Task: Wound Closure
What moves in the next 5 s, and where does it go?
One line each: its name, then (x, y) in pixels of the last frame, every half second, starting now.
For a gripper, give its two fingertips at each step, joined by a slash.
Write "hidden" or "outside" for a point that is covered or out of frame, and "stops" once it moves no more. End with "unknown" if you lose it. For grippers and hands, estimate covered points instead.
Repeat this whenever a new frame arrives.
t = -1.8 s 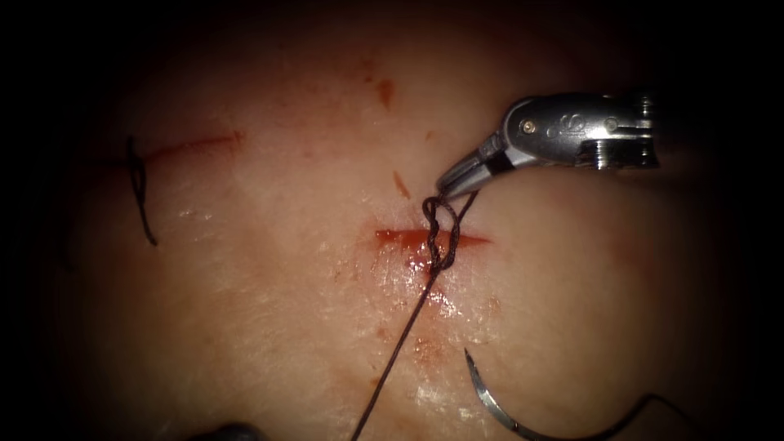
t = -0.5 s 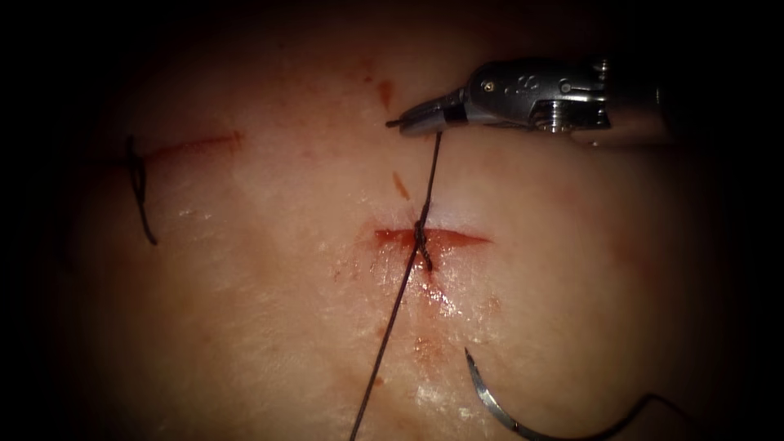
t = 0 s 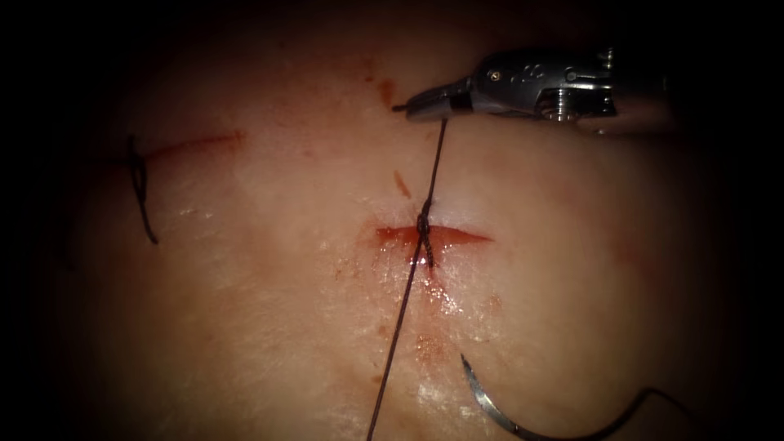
black suture thread: (408, 284) (410, 283) (414, 277) (414, 275) (410, 275) (389, 275) (368, 276) (362, 274) (378, 267) (391, 261) (404, 258)
short black thread piece: (424, 109) (429, 107) (458, 126) (465, 120) (470, 115) stops
left gripper: outside outside outside outside (370, 403)/(370, 416) (353, 308)/(353, 323) (336, 212)/(336, 229) (332, 150)/(332, 168) (358, 159)/(358, 175) (398, 193)/(397, 208) (434, 224)/(434, 238)
right gripper: (405, 104)/(408, 115) (410, 100)/(413, 111) (431, 77)/(436, 140) (481, 83)/(482, 114) (505, 97)/(503, 109) (425, 144)/(428, 183) (345, 190)/(353, 256) (308, 242)/(322, 324) (346, 263)/(361, 346) (387, 232)/(390, 313) (413, 205)/(399, 278)

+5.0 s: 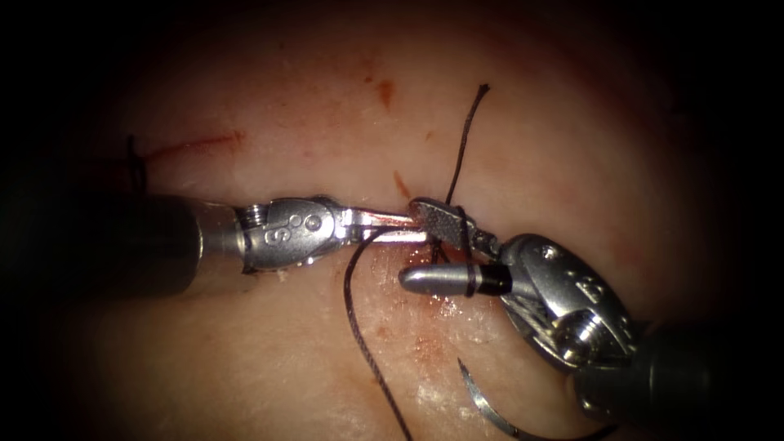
black suture thread: (404, 258) (416, 261) (421, 244) (429, 239) (428, 237) (424, 238) (411, 245) (398, 247) (426, 221) (445, 201) (454, 209)
short black thread piece: (472, 119) (474, 115) (473, 114) (474, 114) (469, 113) (455, 113) (464, 146) (463, 234) (450, 279) (426, 311) (414, 323)
left gripper: (434, 224)/(434, 238) (440, 256)/(439, 269) (451, 218)/(450, 232) (459, 177)/(459, 192) (460, 162)/(460, 177) (452, 167)/(452, 182) (418, 159)/(418, 174) (397, 121)/(397, 136) (416, 53)/(416, 65) (414, 0)/(414, 0) outside
right gripper: (413, 205)/(399, 278) (478, 137)/(436, 185) (471, 134)/(419, 168) (494, 119)/(443, 147) (473, 122)/(431, 145) (449, 111)/(428, 121) (452, 147)/(444, 154) (448, 241)/(442, 249) (436, 284)/(430, 293) (413, 316)/(407, 326) (399, 327)/(393, 337)

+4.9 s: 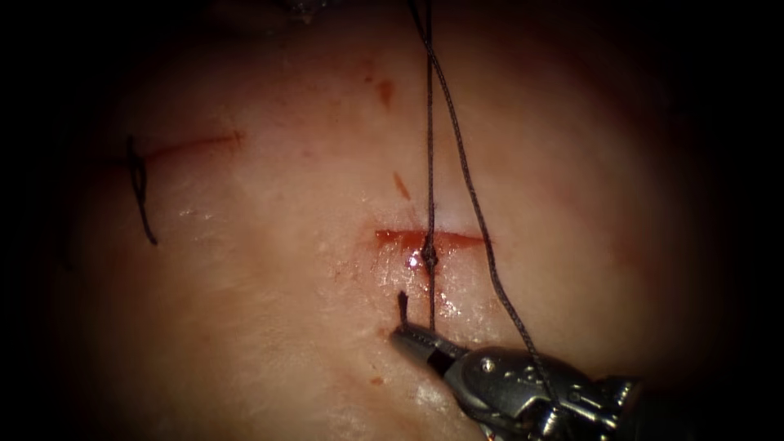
black suture thread: (452, 208) (463, 212) (471, 214) (455, 214) (433, 214) (420, 214) (400, 214) (396, 214) (398, 214) stops
curved suture needle: (489, 420) (485, 420) (480, 420) (473, 416) (466, 412) stops
short black thread piece: (413, 322) (419, 324) (423, 327) (420, 348) (423, 376) (425, 376) stops
right gripper: (398, 327)/(392, 337) (404, 328)/(397, 338) (406, 330)/(400, 340) (420, 344)/(400, 377) (477, 368)/(442, 434) (508, 325)/(480, 390) (474, 198)/(439, 264) (421, 178)/(389, 241) (397, 172)/(368, 228) (374, 176)/(355, 213) (352, 181)/(343, 198)

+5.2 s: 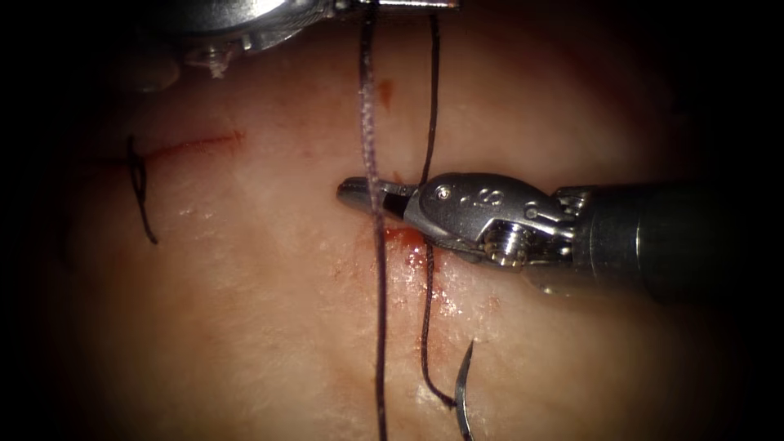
black suture thread: (404, 214) (208, 208) (129, 282) (67, 341) hidden (268, 344) hidden hidden (172, 294) (189, 310) (137, 269)
curved suture needle: (466, 410) (466, 410) (467, 410) (484, 410) (481, 413) (463, 414) (459, 415) (458, 415) (458, 415) (463, 417) (486, 424)
left gripper: (461, 0)/(461, 5) (228, 15)/(228, 32) outside outside outside (356, 154)/(352, 281) outside outside (236, 128)/(213, 199) (235, 192)/(213, 258) (127, 179)/(107, 249)
right gripper: (343, 183)/(338, 192) (410, 175)/(386, 240) (533, 189)/(510, 254) (544, 196)/(521, 260) (545, 200)/(522, 263) (533, 203)/(510, 268) (527, 207)/(503, 272) (521, 211)/(497, 276) (515, 217)/(491, 283) (504, 224)/(480, 289) (501, 225)/(477, 290)

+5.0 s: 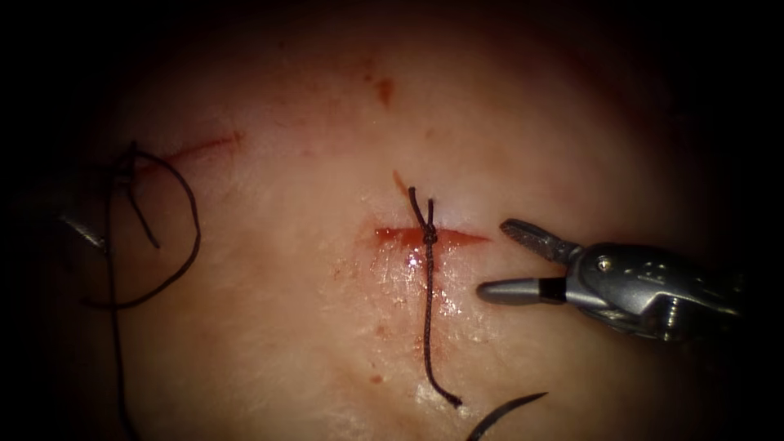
short black thread piece: (434, 380) (434, 380) (434, 380) (434, 380) (433, 380) (396, 359) (376, 324) (378, 309) (376, 306) (375, 303) (281, 257)
left gripper: (127, 179)/(107, 249) outside outside outside (465, 367)/(462, 421) (443, 368)/(442, 381) (427, 331)/(426, 344) (431, 317)/(431, 332) (436, 320)/(436, 334) (441, 322)/(441, 336) (345, 279)/(346, 295)
right gripper: (501, 225)/(477, 290) (503, 224)/(478, 289) (515, 223)/(490, 290) (526, 222)/(502, 290) (534, 223)/(511, 291) (515, 240)/(496, 314) (451, 233)/(440, 312) (397, 228)/(391, 294) (366, 241)/(362, 281) (336, 255)/(334, 268) (379, 240)/(377, 300)

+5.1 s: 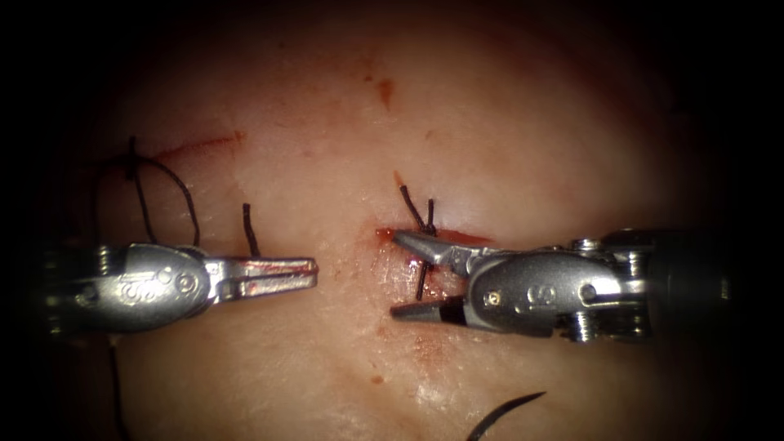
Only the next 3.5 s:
black suture thread: (131, 269) (131, 269) (126, 278) (120, 286) stops
short black thread piece: (252, 241) (284, 110) (280, 100) (275, 90) stops
left gripper: (316, 265)/(316, 281) (342, 115)/(342, 127) (307, 100)/(305, 146) (272, 85)/(268, 165) (285, 65)/(287, 155) (312, 144)/(304, 250) (328, 193)/(327, 288) (337, 214)/(342, 298)
right gripper: (393, 235)/(391, 312) (468, 207)/(457, 292) (479, 210)/(466, 294) (490, 213)/(475, 297) (490, 209)/(475, 293) (492, 191)/(484, 281) (533, 200)/(527, 293) (564, 211)/(557, 304)

